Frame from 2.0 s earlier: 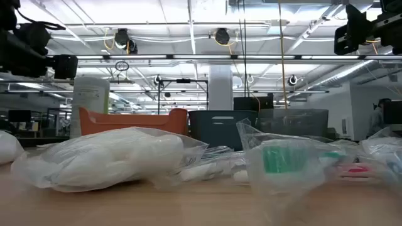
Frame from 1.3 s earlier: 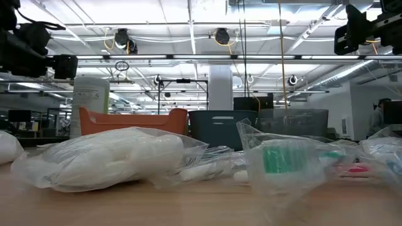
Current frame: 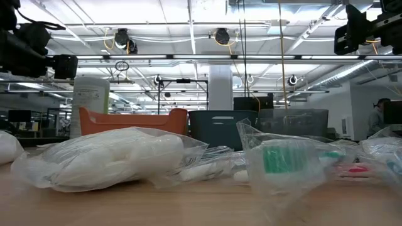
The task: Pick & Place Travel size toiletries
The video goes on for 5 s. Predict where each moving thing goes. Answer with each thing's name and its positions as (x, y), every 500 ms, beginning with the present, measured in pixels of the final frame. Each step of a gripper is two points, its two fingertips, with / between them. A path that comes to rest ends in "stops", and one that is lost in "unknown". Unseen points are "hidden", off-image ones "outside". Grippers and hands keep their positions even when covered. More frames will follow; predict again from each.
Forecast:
robot's right gripper: outside/(345, 20) outside/(345, 20) outside/(345, 20) outside outside outside/(330, 8) (344, 50)/(326, 68) outside outside outside outside

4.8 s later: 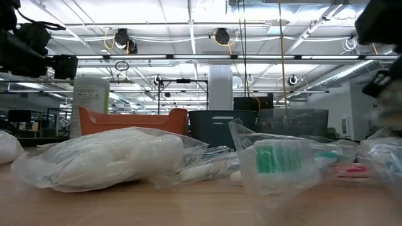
bagged dark oval compact: (394, 116) (325, 82) (269, 64) (264, 101) hidden hidden hidden hidden hidden hidden hidden
robot's right gripper: outside (349, 28)/(349, 28) (266, 59)/(266, 59) (273, 98)/(273, 98) (277, 104)/(280, 104) (264, 39)/(261, 47) outside (308, 78)/(292, 80) (331, 131)/(321, 127) (339, 141)/(331, 139) (335, 137)/(333, 137)

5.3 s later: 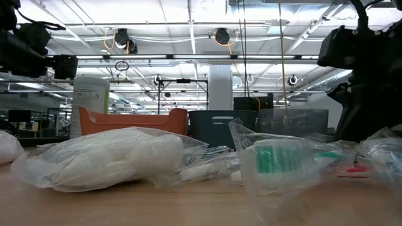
bagged dark oval compact: (325, 142) (331, 121) (337, 100) hidden hidden (232, 20) (267, 76) (274, 114) hidden hidden hidden
robot's right gripper: (334, 129)/(334, 129) (324, 76)/(324, 76) (323, 55)/(323, 55) outside outside outside (271, 62)/(271, 62) (277, 80)/(278, 80) (270, 63)/(272, 65) outside outside

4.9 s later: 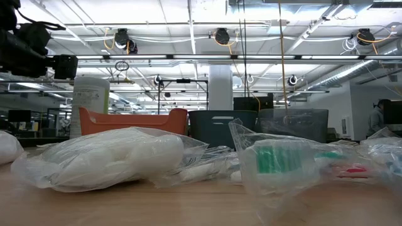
bagged dark oval compact: hidden hidden hidden hidden hidden hidden (384, 122) (354, 58) (312, 75) (279, 88) hidden
robot's right gripper: outside outside outside outside outside outside (369, 86)/(369, 86) (327, 32)/(327, 32) (280, 49)/(280, 49) (272, 82)/(272, 82) (272, 92)/(274, 92)

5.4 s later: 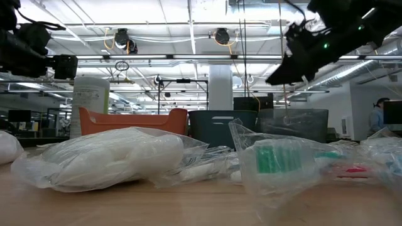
wrapped red toothbrush: (347, 171) (347, 171) (347, 171) (347, 171) (346, 171) (340, 170) (334, 170) (323, 148) (306, 108) (287, 83) (263, 89)
wrapped green toothbrush: (292, 162) (292, 162) (292, 162) (292, 162) (292, 162) (288, 163) (284, 164) (299, 160) (329, 153) (351, 159) (357, 187)
wrapped light blue toothbrush: (391, 162) (391, 162) (391, 162) (391, 162) (390, 162) (386, 163) (381, 163) (380, 149) (382, 122) (384, 121) (386, 167)
robot's right gripper: (268, 74)/(271, 77) (280, 32)/(282, 39) outside outside outside outside outside/(382, 144) outside/(392, 144) (399, 77)/(383, 83) (344, 73)/(336, 76) (312, 82)/(308, 83)

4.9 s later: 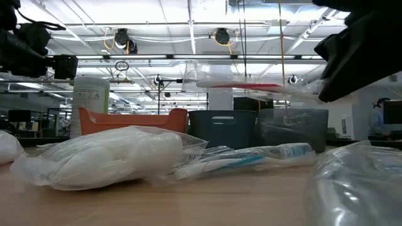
wrapped red toothbrush: (267, 88) (224, 79) (220, 82) (221, 89) hidden hidden hidden hidden hidden hidden hidden
robot's right gripper: (318, 80)/(313, 82) (254, 78)/(256, 80) (234, 79)/(237, 80) (235, 92)/(240, 93) (231, 89)/(237, 92) (222, 65)/(226, 73) outside (302, 77)/(282, 85) (303, 136)/(281, 137) (306, 147)/(284, 147) (301, 148)/(290, 148)

